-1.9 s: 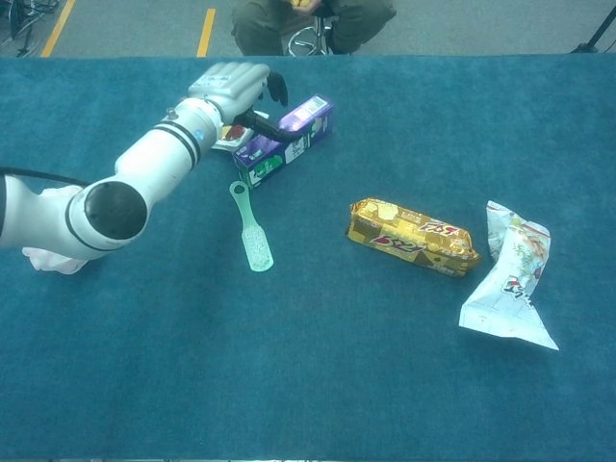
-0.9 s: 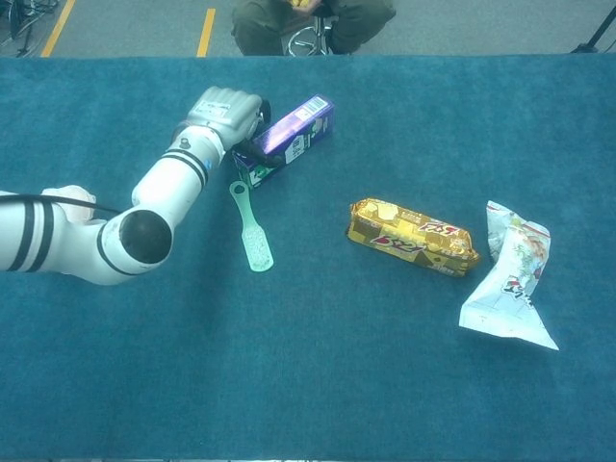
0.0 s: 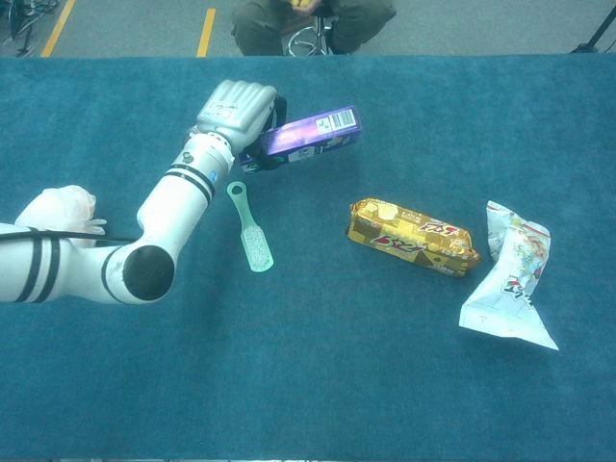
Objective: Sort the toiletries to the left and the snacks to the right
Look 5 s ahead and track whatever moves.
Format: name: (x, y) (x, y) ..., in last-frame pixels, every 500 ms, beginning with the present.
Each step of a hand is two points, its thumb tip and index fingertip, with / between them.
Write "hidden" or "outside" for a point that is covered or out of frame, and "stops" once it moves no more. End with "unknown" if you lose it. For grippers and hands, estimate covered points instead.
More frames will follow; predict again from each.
purple toothpaste box: (298, 140) (234, 104) (139, 122) (109, 141) (95, 158) stops
mint green brush: (250, 228) (250, 228) (250, 228) (250, 228) (250, 228) (250, 228) (250, 228) (250, 228) (250, 228) (243, 225) (223, 218)
left robot hand: (275, 164)/(280, 125) (206, 136)/(210, 93) (119, 150)/(119, 108) (88, 165)/(90, 125) (75, 165)/(73, 117) (129, 151)/(130, 100) (224, 182)/(231, 141) (259, 216)/(269, 182) (280, 224)/(290, 191) (269, 228)/(278, 197) (243, 221)/(251, 197)

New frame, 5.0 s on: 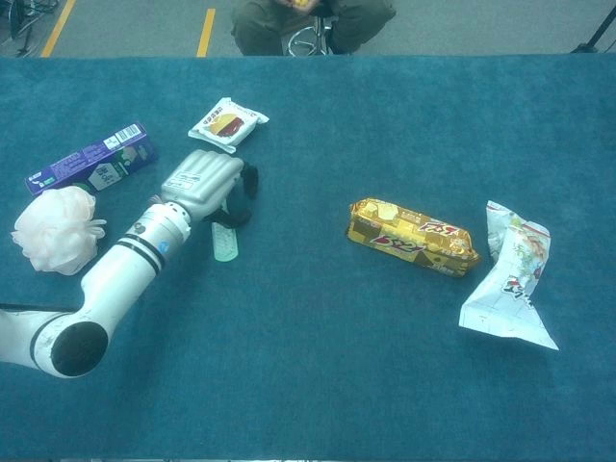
mint green brush: (223, 218) (162, 212) (146, 211) stops
left robot hand: (243, 221)/(251, 197) (170, 216)/(175, 184) (189, 194)/(194, 158) (202, 156)/(208, 119) (203, 137)/(210, 100) (195, 132)/(201, 98) (186, 141)/(196, 108) (211, 148)/(223, 115) (235, 167)/(251, 133) (188, 131)/(200, 97) (182, 127)/(194, 95)

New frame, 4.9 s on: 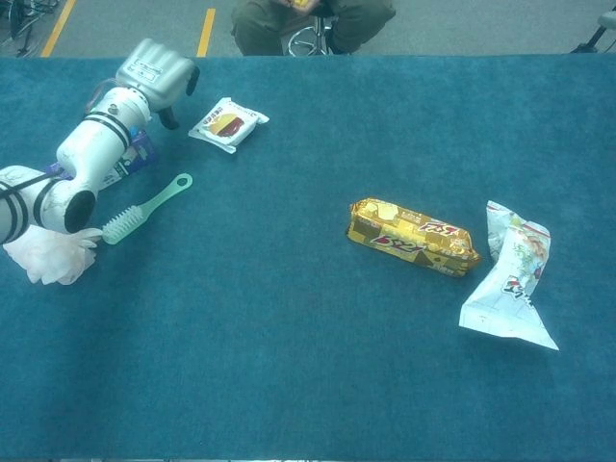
small white snack packet: (228, 125) (236, 124) (249, 127) (251, 128) (251, 128) (251, 128) hidden (253, 129) stops
left robot hand: (177, 126)/(189, 94) (202, 132)/(218, 99) (244, 148)/(259, 115) (217, 132)/(231, 99) (205, 119)/(218, 88) (236, 128)/(249, 104) (283, 169)/(298, 137) (249, 131)/(263, 98) (231, 122)/(243, 90) (238, 124)/(251, 92) (229, 118)/(241, 86)

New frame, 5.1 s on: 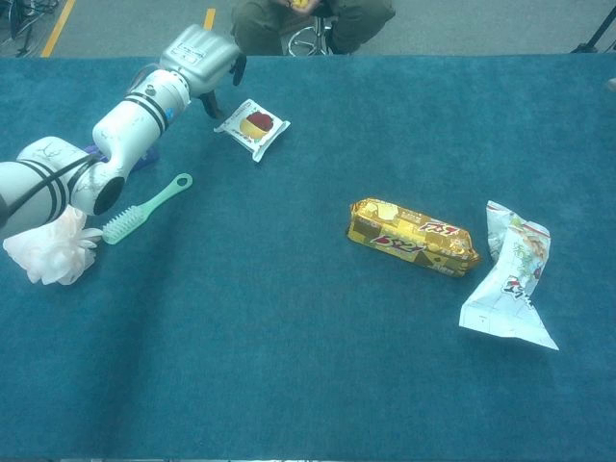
small white snack packet: (253, 129) (253, 129) (268, 126) (277, 122) (274, 120) (274, 120) (277, 118) (280, 128) (291, 135) (305, 183) (305, 184)
left robot hand: (223, 116)/(235, 85) (213, 129)/(228, 99) (240, 141)/(258, 110) (273, 147)/(293, 111) (244, 135)/(286, 71) (235, 148)/(284, 100) (253, 151)/(295, 111) (264, 152)/(290, 121) (281, 154)/(308, 119) (310, 205)/(346, 167) (276, 181)/(311, 141)

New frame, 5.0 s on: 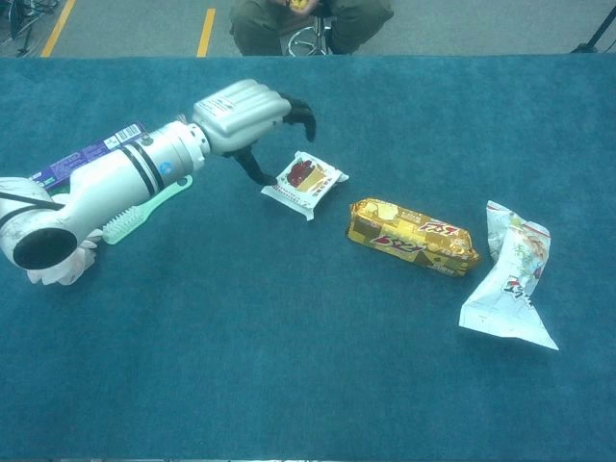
small white snack packet: (305, 184) (305, 184) (305, 184) (305, 184) (305, 184) (305, 184) (304, 185) (305, 185) (313, 187) (319, 189) (321, 187)
left robot hand: (276, 181)/(311, 141) (188, 147)/(209, 104) (99, 115)/(111, 64) outside outside outside outside outside outside outside outside
right robot hand: outside outside (558, 55)/(545, 0) (411, 110)/(389, 64) (367, 153)/(338, 120) (337, 185)/(300, 159) (317, 194)/(270, 163) (314, 196)/(272, 167) (319, 194)/(289, 169) (323, 186)/(305, 165) (328, 183)/(314, 162)

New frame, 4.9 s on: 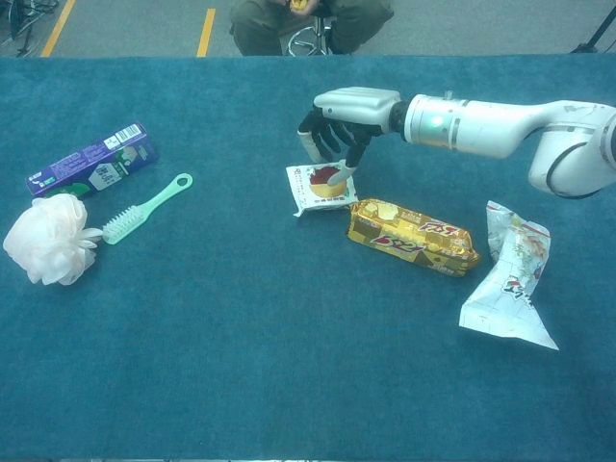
small white snack packet: (321, 187) (321, 187) (321, 189) (333, 188) (373, 188) (414, 192) (446, 198) (414, 198) (405, 199) stops
left robot hand: outside outside outside outside outside outside outside outside outside (60, 129)/(59, 63) (26, 133)/(23, 69)
right robot hand: (328, 182)/(318, 162) (329, 189)/(297, 163) (321, 208)/(280, 181) (332, 209)/(295, 183) (360, 202)/(339, 181) (400, 202)/(384, 178) (439, 204)/(419, 176) (450, 183)/(411, 144) (513, 138)/(488, 72) outside outside

